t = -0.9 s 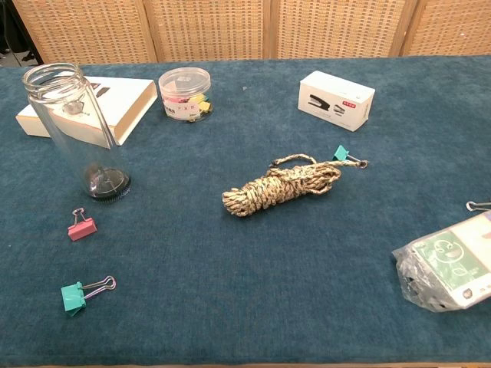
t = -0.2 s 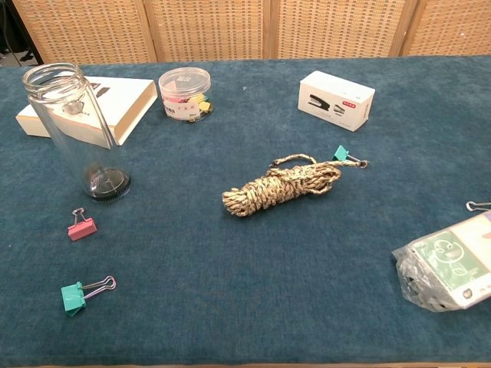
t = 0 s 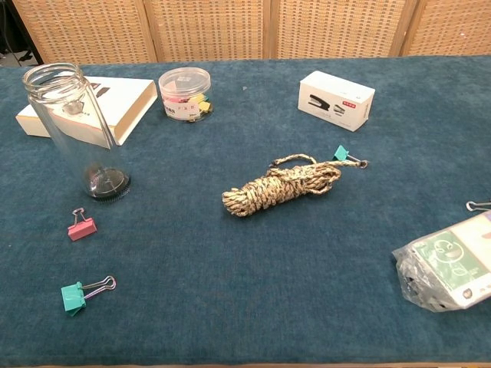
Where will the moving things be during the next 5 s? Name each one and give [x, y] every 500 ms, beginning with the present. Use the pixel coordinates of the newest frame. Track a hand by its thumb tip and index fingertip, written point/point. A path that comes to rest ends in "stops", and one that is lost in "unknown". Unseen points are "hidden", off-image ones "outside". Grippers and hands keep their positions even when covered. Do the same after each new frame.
metal tea strainer: [73, 107] [73, 107] [73, 107] [73, 107] [73, 107] [73, 107] [70, 103] [58, 83] [41, 30] [32, 19] [45, 42]
left robot hand: outside outside [29, 94]/[54, 67] [47, 94]/[67, 73] [61, 94]/[75, 82] [64, 96]/[73, 89] [60, 91]/[69, 85] [48, 77]/[62, 67] [31, 18]/[40, 13] [21, 2]/[29, 0] [39, 25]/[41, 20]

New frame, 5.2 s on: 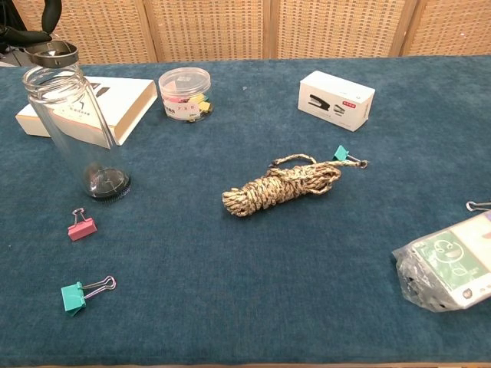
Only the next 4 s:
metal tea strainer: [52, 54] [53, 64] [51, 71] [51, 77] [52, 80] [54, 83] [56, 87] stops
left robot hand: [49, 37]/[48, 31] [54, 50]/[52, 44] [53, 57]/[51, 50] [51, 64]/[49, 57] [45, 67]/[44, 61] [44, 72]/[51, 64] [37, 68]/[48, 41] [25, 55]/[23, 8] outside

